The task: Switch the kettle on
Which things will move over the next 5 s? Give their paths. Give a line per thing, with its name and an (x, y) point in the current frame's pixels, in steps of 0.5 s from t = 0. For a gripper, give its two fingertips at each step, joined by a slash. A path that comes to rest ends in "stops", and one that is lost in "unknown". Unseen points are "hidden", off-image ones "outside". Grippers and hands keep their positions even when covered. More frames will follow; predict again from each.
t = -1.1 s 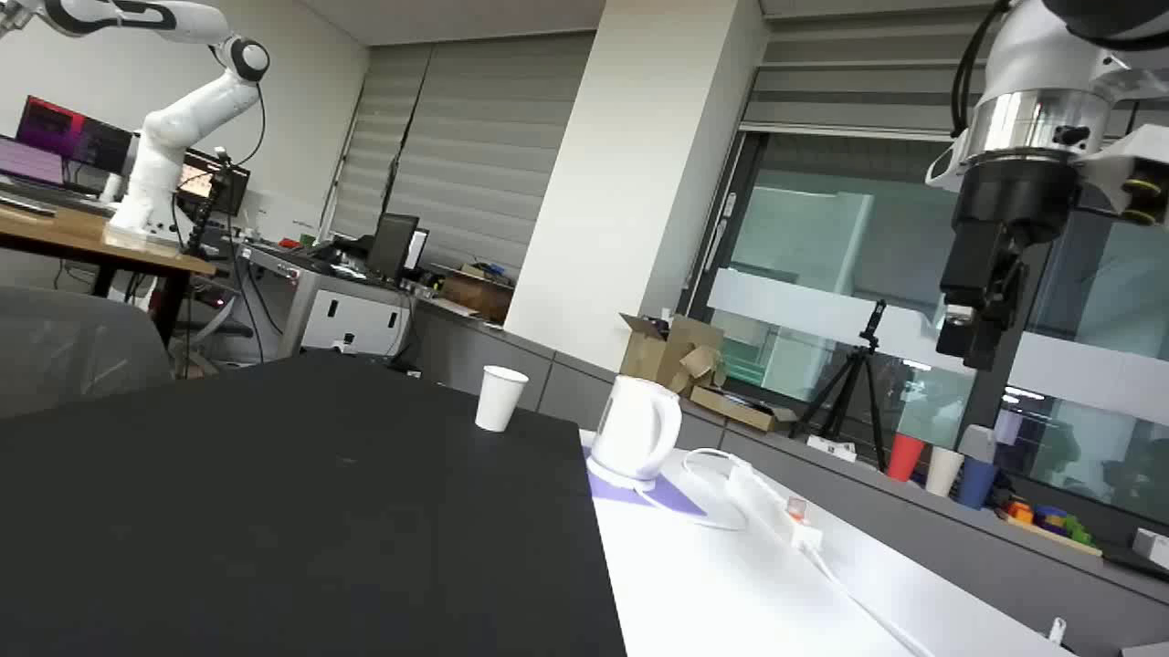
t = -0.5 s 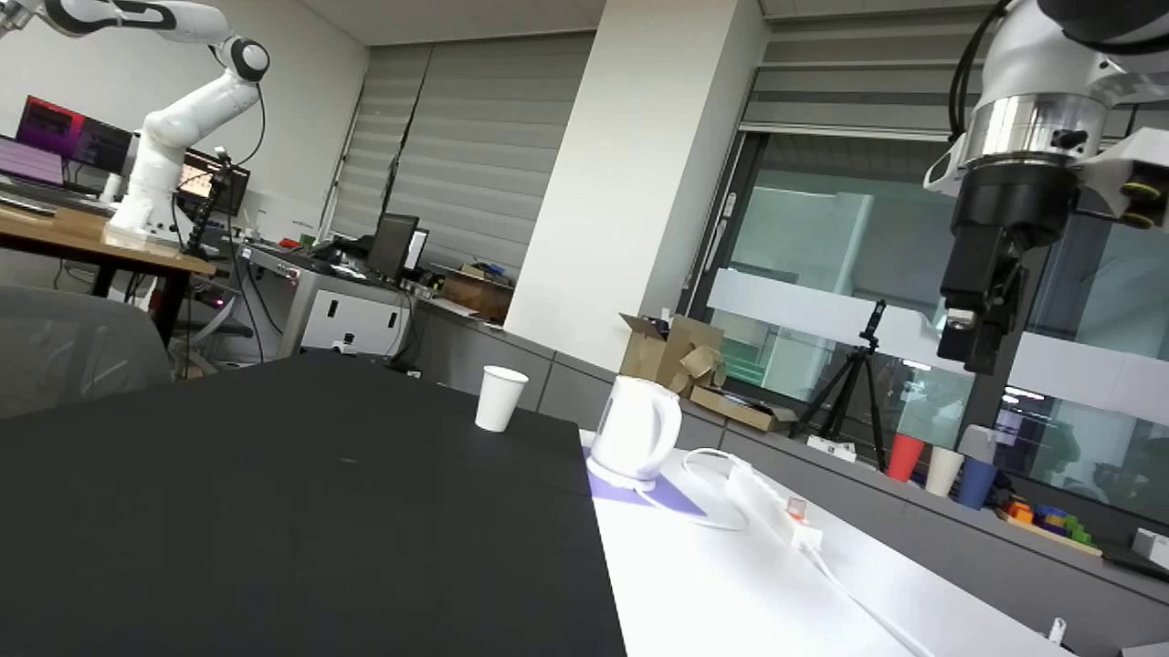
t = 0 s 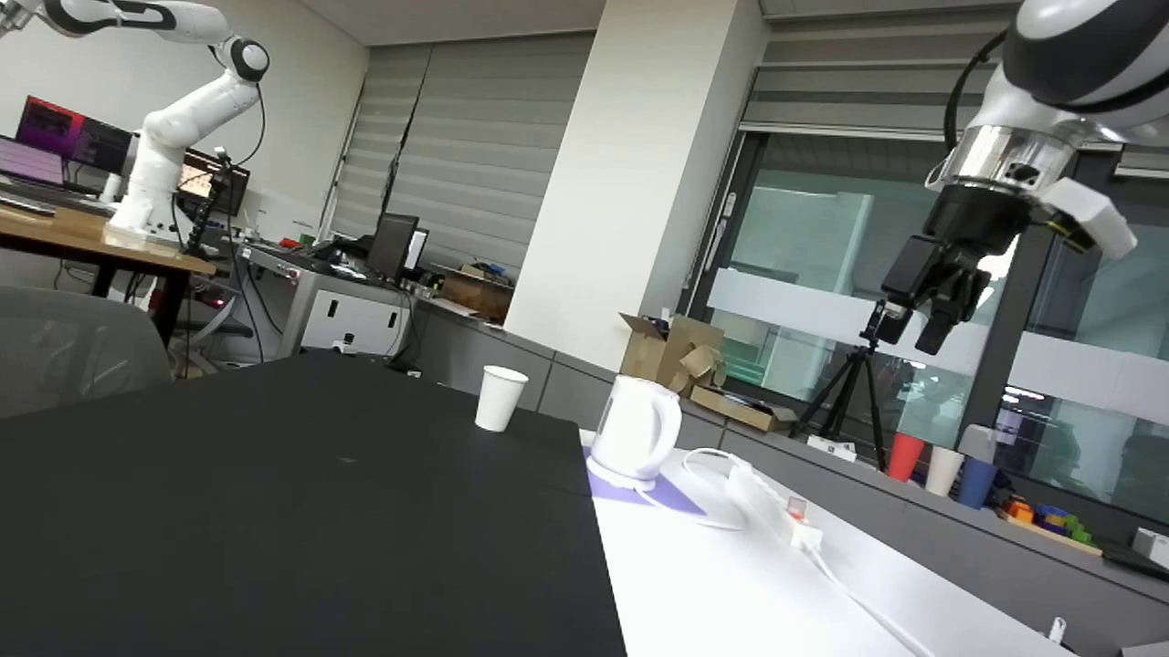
gripper: (922, 349)/(887, 341) (845, 352)/(823, 351) (767, 348)/(766, 348) (739, 356)/(739, 356) (738, 357)/(738, 357) (708, 362)/(708, 362) (703, 369)/(703, 369) (686, 384)/(686, 384) (677, 393)/(677, 393) stops

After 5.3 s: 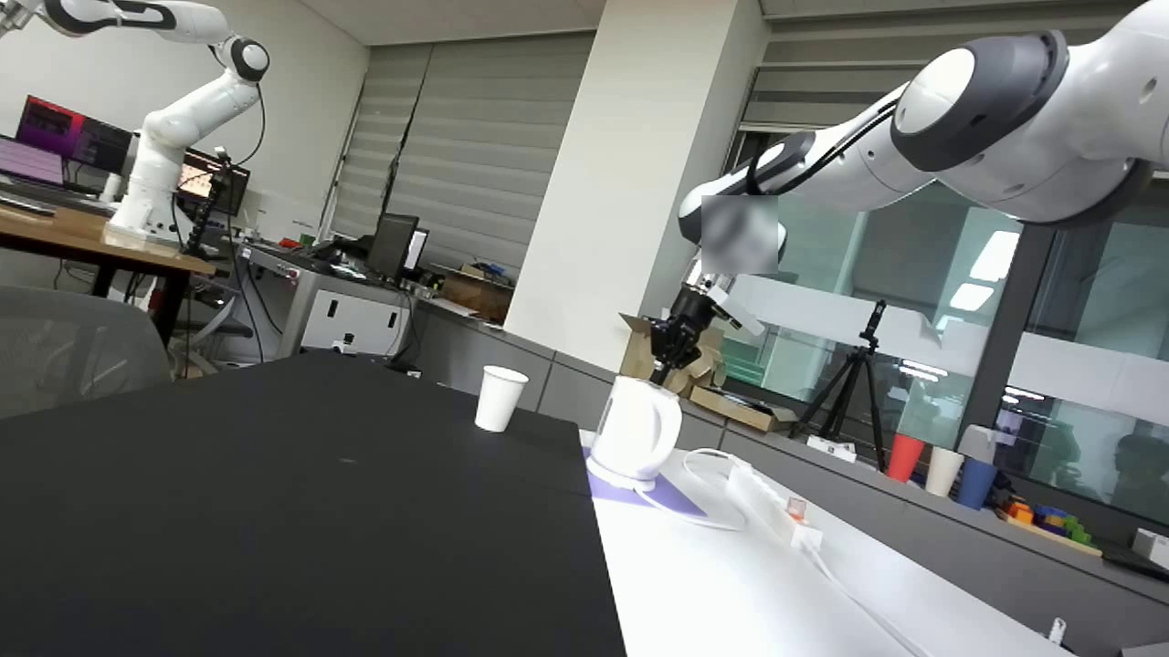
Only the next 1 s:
gripper: (656, 384)/(655, 384) (642, 355)/(639, 354) (645, 359)/(636, 356)

